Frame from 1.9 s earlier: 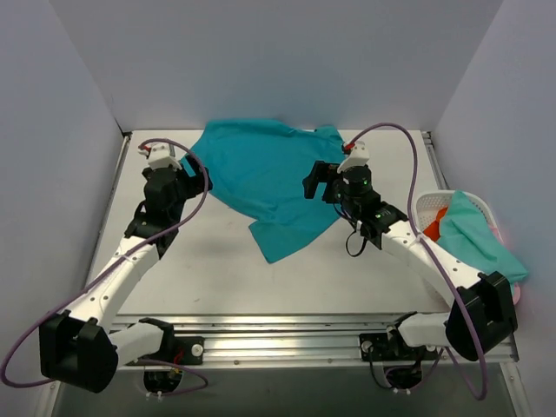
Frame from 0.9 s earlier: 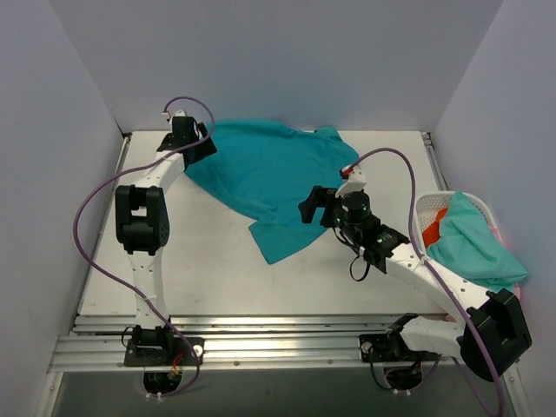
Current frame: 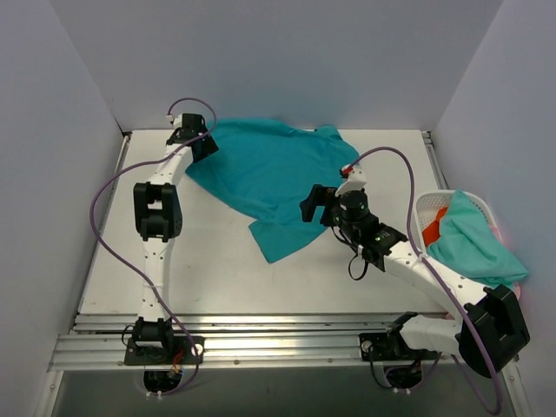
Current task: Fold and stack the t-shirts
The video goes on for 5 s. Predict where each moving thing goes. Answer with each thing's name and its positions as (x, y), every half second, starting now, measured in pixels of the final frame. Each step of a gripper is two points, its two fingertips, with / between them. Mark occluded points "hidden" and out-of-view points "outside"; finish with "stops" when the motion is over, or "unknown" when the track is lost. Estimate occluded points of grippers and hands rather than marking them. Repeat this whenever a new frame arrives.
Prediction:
teal t-shirt: (272, 179) (272, 179) (272, 181) (274, 181) (272, 181) (272, 181) (271, 181) (269, 182) (264, 189) (259, 198) (257, 200)
robot's left gripper: (190, 163)/(211, 151) (192, 164)/(200, 159) (195, 163)/(195, 163) (180, 154)/(180, 154) (183, 171)/(183, 171) (182, 170)/(182, 170) (183, 175)/(183, 175) (179, 175)/(179, 175) (168, 157)/(168, 157) (172, 167)/(172, 167) (178, 179)/(178, 179)
robot's right gripper: (301, 203)/(329, 204) (301, 203)/(329, 204) (304, 202)/(332, 205) (279, 233)/(305, 236) (266, 255)/(289, 264) (251, 255)/(266, 262) (254, 259)/(256, 260) (245, 255)/(245, 255) (272, 238)/(272, 238) (270, 235)/(300, 240) (247, 265)/(275, 269)

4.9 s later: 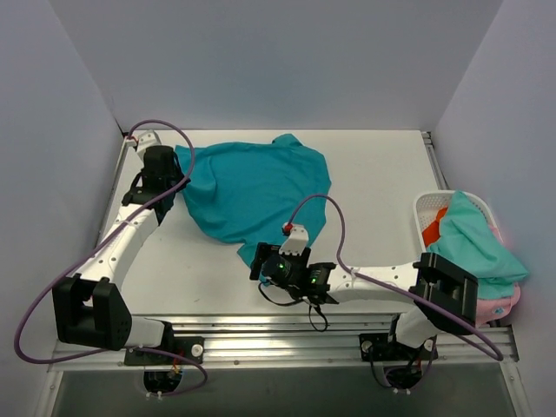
teal t-shirt: (257, 200) (256, 200) (255, 200) (255, 200) (258, 203) (251, 226) (217, 258) (214, 259) (292, 207) (292, 181) (295, 187)
robot's left gripper: (178, 176)/(178, 176) (180, 184)/(180, 184) (181, 185)/(181, 185) (182, 186)/(182, 186) (183, 188)/(183, 188) (175, 185)/(175, 185) (107, 174)/(107, 174) (102, 174)/(102, 174) (177, 142)/(177, 142) (169, 148)/(169, 148) (143, 152)/(143, 152)
robot's right gripper: (252, 263)/(281, 266) (237, 270)/(264, 274) (241, 274)/(260, 277) (256, 277)/(275, 274) (269, 277)/(269, 277) (280, 262)/(280, 262) (306, 245)/(306, 245) (302, 229)/(302, 229) (363, 84)/(363, 84) (362, 145)/(362, 145) (449, 113)/(449, 113)

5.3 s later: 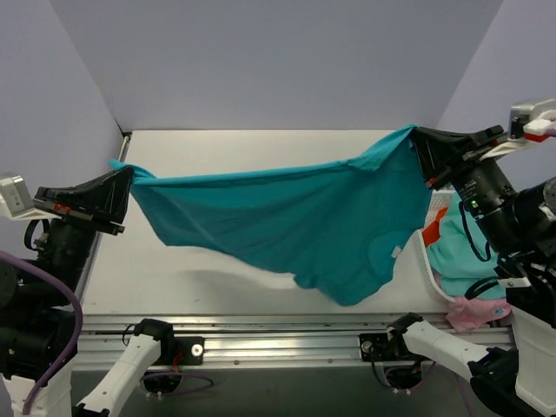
teal t-shirt: (295, 216) (281, 240) (271, 233) (269, 222) stops
robot's left gripper: (130, 162)/(130, 162) (195, 160)/(195, 160) (204, 155)/(205, 154) (179, 162)/(196, 145) (171, 172)/(189, 154) (178, 186)/(198, 169) (178, 185)/(198, 169) (178, 184)/(198, 168) (178, 183)/(198, 168) (176, 184)/(197, 169) (172, 202)/(193, 185)
robot's right gripper: (412, 122)/(412, 122) (340, 131)/(340, 131) (318, 143)/(331, 144) (324, 122)/(350, 127) (297, 132)/(322, 139) (293, 147)/(316, 154) (294, 146)/(317, 154) (291, 146)/(313, 155) (280, 138)/(302, 146) (285, 129)/(306, 138) (311, 160)/(336, 174)

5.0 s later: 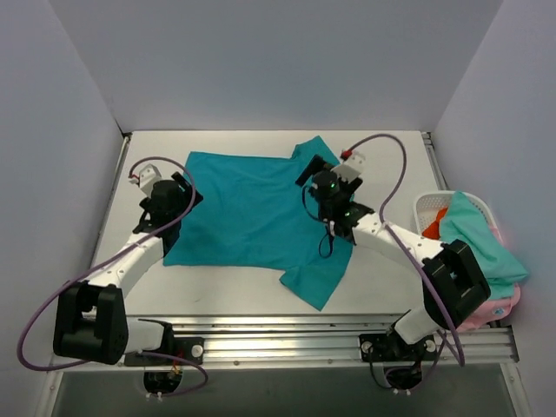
teal t-shirt: (268, 219) (272, 224) (273, 224) (273, 224) (272, 218) (272, 208) stops
robot's left gripper: (173, 206)/(194, 189) (184, 246)/(208, 230) (187, 249)/(211, 234) (189, 248)/(214, 234) (191, 244)/(216, 230) (192, 241)/(216, 227) (188, 237)/(213, 222) (189, 254)/(213, 240) (188, 262)/(212, 247) stops
robot's right gripper: (307, 169)/(332, 183) (294, 275)/(322, 283) (302, 300)/(330, 309) (316, 264)/(340, 279) (306, 235)/(327, 249) (324, 209)/(342, 227) (327, 223)/(351, 240) (326, 272)/(349, 285) (318, 286)/(340, 299) (314, 280)/(340, 292) (327, 273)/(352, 286)

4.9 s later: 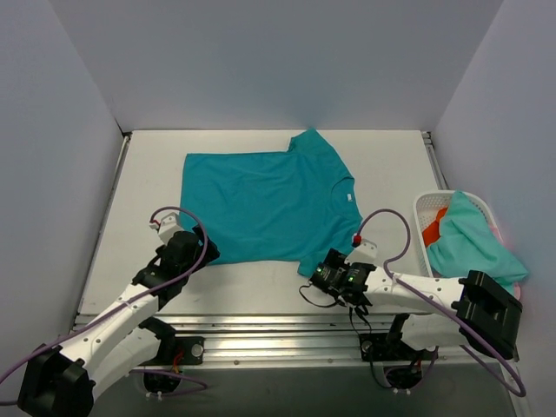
robot's left gripper: (191, 258)/(215, 245) (191, 257)/(215, 244) (191, 257)/(216, 244) (187, 264)/(212, 249) (213, 238)/(230, 228) (191, 257)/(210, 235) (198, 270)/(217, 248) (200, 265)/(210, 254) (204, 262)/(204, 262) (202, 255)/(202, 255) (201, 232)/(201, 232)
robot's right gripper: (327, 274)/(352, 287) (322, 273)/(346, 284) (327, 276)/(328, 276) (328, 275)/(328, 275) (328, 269)/(328, 269) (331, 267)/(331, 267) (339, 260)/(339, 260) (342, 259)/(342, 259) (343, 259)/(343, 259) (346, 252)/(346, 252) (343, 218)/(343, 218)

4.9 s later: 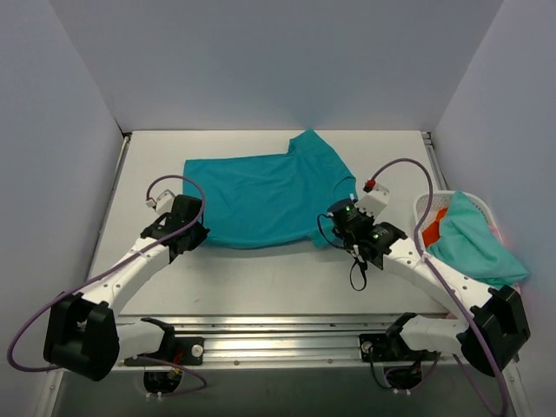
teal t-shirt: (274, 197) (273, 193) (273, 189) stops
robot's left gripper: (201, 234)/(201, 234) (200, 209)/(206, 203) (191, 199)/(209, 182) (177, 177)/(196, 158) (188, 176)/(206, 159) (184, 164)/(200, 148) (186, 169)/(202, 152) (187, 168)/(203, 152) (185, 171)/(201, 154) (172, 179)/(188, 159) (183, 231)/(197, 210)
robot's right gripper: (343, 222)/(343, 222) (330, 188)/(336, 191) (324, 159)/(347, 173) (320, 152)/(345, 166) (327, 121)/(350, 132) (318, 131)/(338, 140) (306, 124)/(325, 133) (307, 129)/(327, 138) (312, 132)/(333, 141) (317, 121)/(344, 133) (343, 209)/(365, 227)

